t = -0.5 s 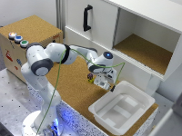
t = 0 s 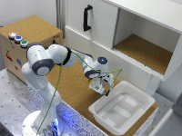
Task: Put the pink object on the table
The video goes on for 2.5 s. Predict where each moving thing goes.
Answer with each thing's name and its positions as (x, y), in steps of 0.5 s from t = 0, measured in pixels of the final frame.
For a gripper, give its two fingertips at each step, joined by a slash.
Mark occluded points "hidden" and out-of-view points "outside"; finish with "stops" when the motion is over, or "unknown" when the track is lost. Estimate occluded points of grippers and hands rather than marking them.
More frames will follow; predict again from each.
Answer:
gripper: (103, 85)/(100, 83) (103, 85)/(98, 82) (105, 86)/(96, 81) (105, 86)/(96, 81) (105, 86)/(96, 81) (105, 83)/(97, 78)

